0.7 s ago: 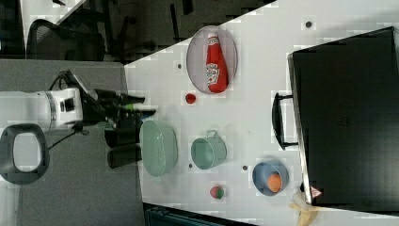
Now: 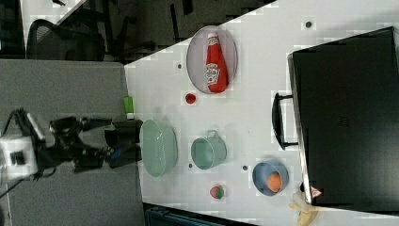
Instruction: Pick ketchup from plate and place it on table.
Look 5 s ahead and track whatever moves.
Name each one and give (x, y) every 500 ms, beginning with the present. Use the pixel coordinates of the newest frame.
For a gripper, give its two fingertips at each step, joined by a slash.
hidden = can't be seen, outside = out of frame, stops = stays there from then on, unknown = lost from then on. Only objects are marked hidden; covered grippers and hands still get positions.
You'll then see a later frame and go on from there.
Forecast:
red ketchup bottle: (216, 66) (216, 66) (216, 66) (215, 65) (214, 63) (214, 61) (214, 59) (207, 60) (177, 67) (147, 74) (169, 94)
black two-finger robot gripper: (112, 121)/(120, 152) (151, 110)/(158, 129) (191, 100)/(197, 106) (209, 89)/(215, 90) (214, 79)/(220, 80) (218, 69)/(225, 70) (220, 64)/(227, 65) (212, 66)/(218, 67) (184, 76)/(190, 76) (157, 86)/(162, 86) (177, 106)/(183, 106)

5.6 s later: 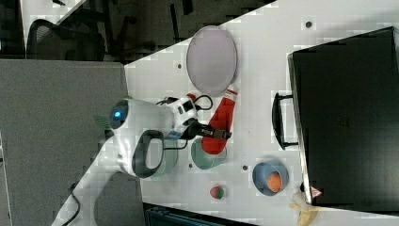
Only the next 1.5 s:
red ketchup bottle: (219, 124) (231, 124) (243, 124) (255, 124)
black two-finger robot gripper: (223, 133)/(231, 135) (217, 129)/(225, 130) (212, 125)/(220, 124) (207, 121)/(214, 119)

